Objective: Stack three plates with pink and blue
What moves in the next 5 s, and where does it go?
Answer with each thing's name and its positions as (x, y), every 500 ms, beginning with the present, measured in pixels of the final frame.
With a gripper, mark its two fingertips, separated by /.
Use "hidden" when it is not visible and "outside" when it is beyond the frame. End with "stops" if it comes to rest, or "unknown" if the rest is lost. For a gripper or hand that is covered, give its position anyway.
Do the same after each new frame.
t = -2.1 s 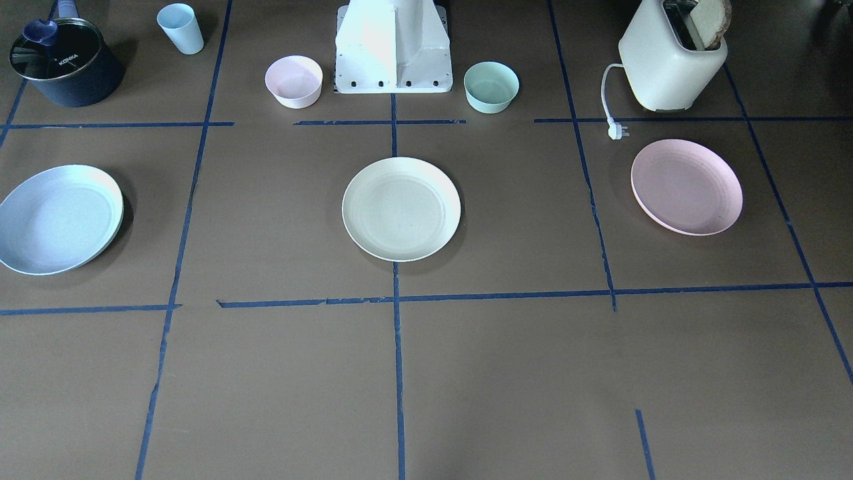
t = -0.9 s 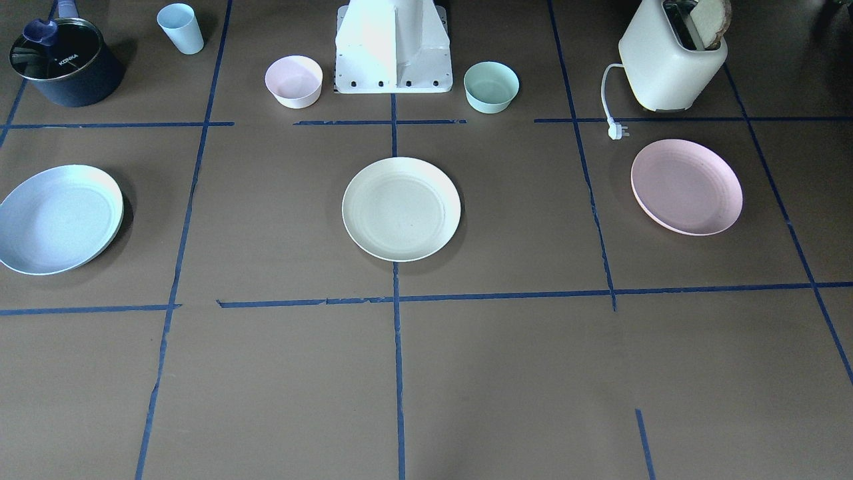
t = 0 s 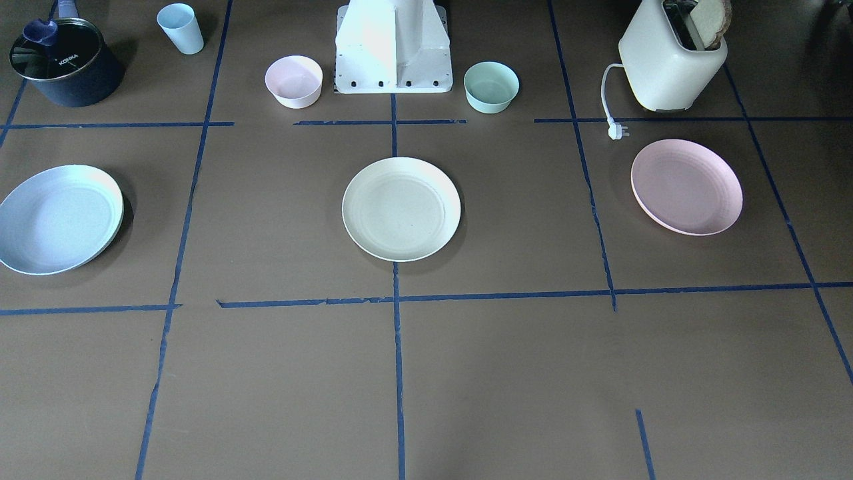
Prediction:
pink plate: (686, 187) (686, 187) (686, 187) (686, 188) (686, 194) (686, 199) (680, 197) (658, 228) (583, 233) (476, 220) (423, 206)
robot's left gripper: outside (831, 195)/(794, 198) (783, 196)/(749, 198) (761, 195)/(727, 195) (743, 196)/(721, 196) (730, 197)/(728, 197) (729, 191)/(727, 190) (720, 212)/(718, 212) (637, 230)/(636, 231) (520, 213)/(518, 214) (463, 174)/(461, 174)

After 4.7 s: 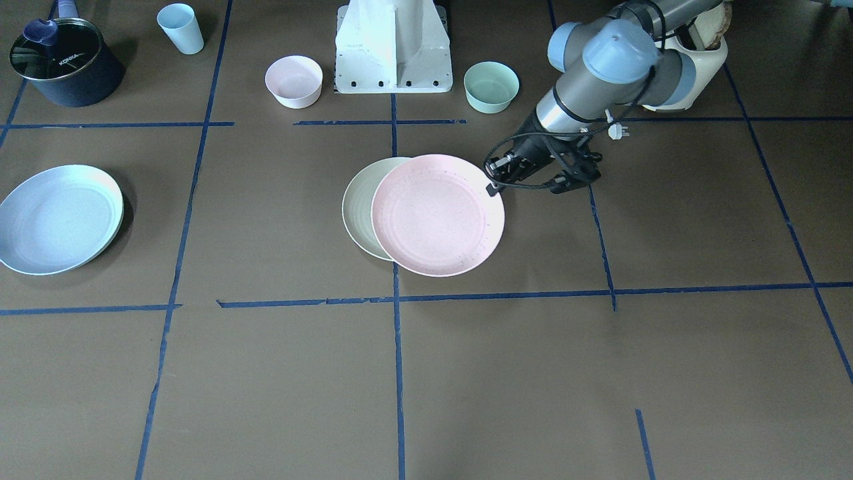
pink plate: (437, 216) (414, 200) (399, 191) (401, 202) stops
light blue plate: (59, 220) (59, 220) (59, 220) (59, 220) (59, 220) (59, 220) (59, 220) (61, 220) (63, 220) (72, 228) (82, 235)
robot's left gripper: (492, 195)/(490, 196) (453, 170)/(451, 171) (451, 172)/(449, 172) (459, 175)/(449, 176) (481, 168)/(444, 174) (507, 152)/(468, 161) (547, 154)/(505, 161) (585, 151)/(539, 155) (600, 152)/(553, 157) (602, 153)/(556, 157) (640, 163)/(591, 166)
robot's right gripper: outside outside outside outside outside outside (15, 228)/outside (33, 232)/outside (29, 236)/(16, 236) (25, 234)/(22, 235) (35, 234)/(33, 234)

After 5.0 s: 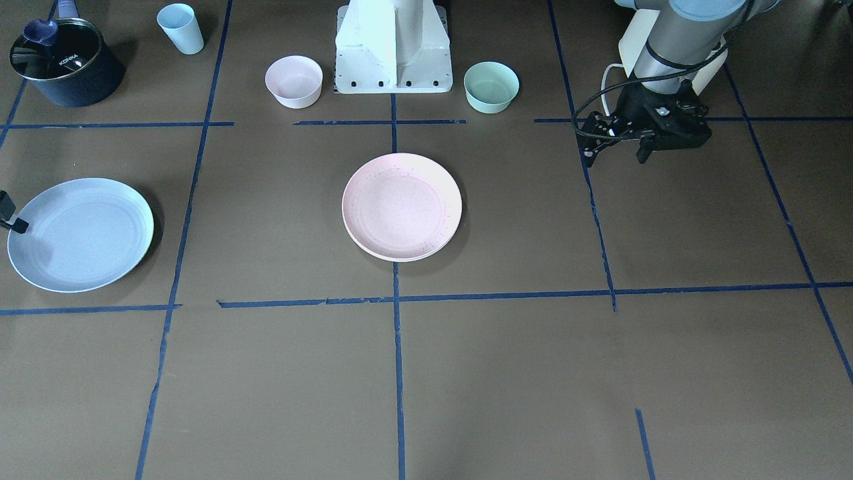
light blue plate: (80, 235) (103, 240) (162, 241) (247, 238) (325, 222) (391, 206) (400, 201) (402, 196) (403, 197) stops
robot's left gripper: (635, 162)/(587, 165) (710, 183)/(658, 182) (799, 206)/(744, 200) outside/(808, 202) stops
robot's right gripper: (34, 233)/(32, 234) (54, 239)/(52, 239) (84, 244)/(83, 245) (187, 236)/(186, 237) (283, 213)/(281, 214) (337, 199)/(335, 200) (345, 196)/(343, 196) (350, 190)/(347, 190) (352, 187)/(350, 187) (352, 182)/(347, 183) (357, 174)/(321, 181)

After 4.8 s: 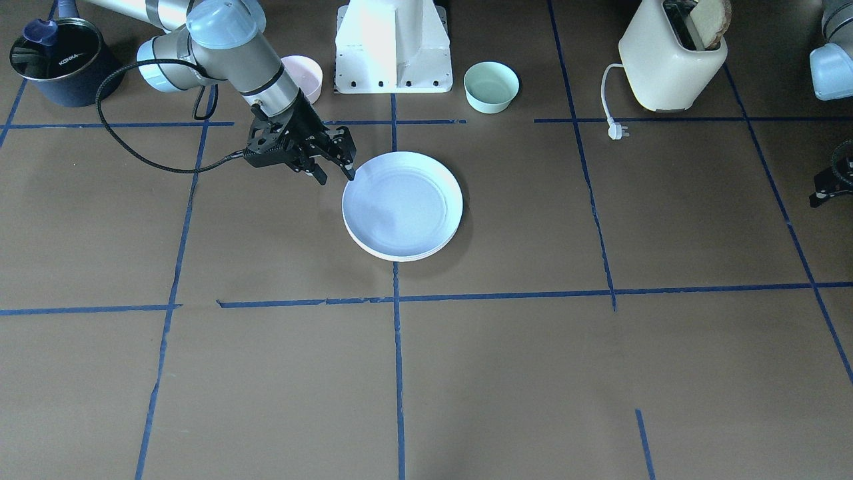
robot's left gripper: outside/(812, 204) outside/(813, 204) outside/(813, 203) outside/(818, 200) outside outside outside outside outside outside outside
robot's right gripper: (354, 177)/(329, 182) (343, 182)/(302, 188) (269, 199)/(219, 206) (119, 208)/(63, 221) outside outside outside outside outside stops

